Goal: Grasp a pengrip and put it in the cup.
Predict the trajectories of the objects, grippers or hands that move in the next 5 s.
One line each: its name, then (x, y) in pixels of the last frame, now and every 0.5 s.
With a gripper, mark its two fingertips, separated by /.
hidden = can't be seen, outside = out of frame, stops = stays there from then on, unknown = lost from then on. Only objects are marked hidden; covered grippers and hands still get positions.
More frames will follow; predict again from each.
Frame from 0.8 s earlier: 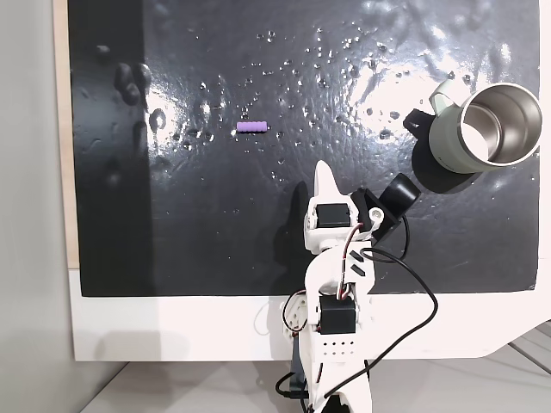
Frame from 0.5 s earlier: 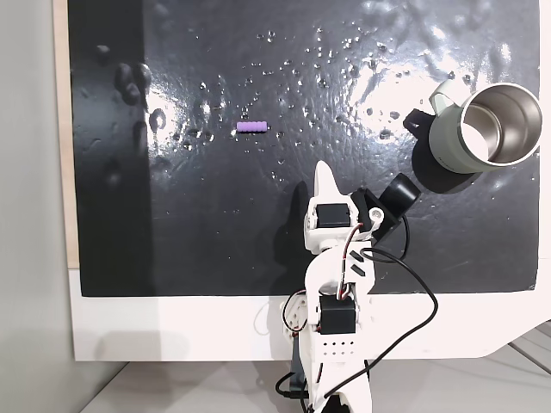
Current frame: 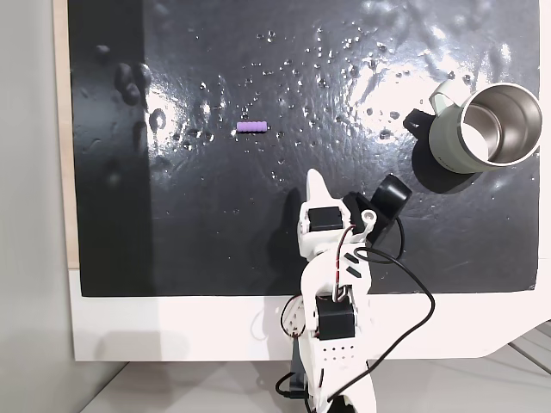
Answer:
purple pen grip: (251, 127) hidden hidden hidden hidden hidden hidden hidden (256, 120) (348, 139) (453, 147)
gripper: (319, 174)/(319, 174) (287, 174)/(287, 174) (256, 162)/(261, 129) (244, 143)/(248, 111) (251, 135)/(257, 102) (253, 138)/(259, 106) (255, 141)/(259, 121) (259, 133)/(259, 132) (255, 123)/(255, 122) (352, 137)/(353, 136) (471, 159)/(472, 158)

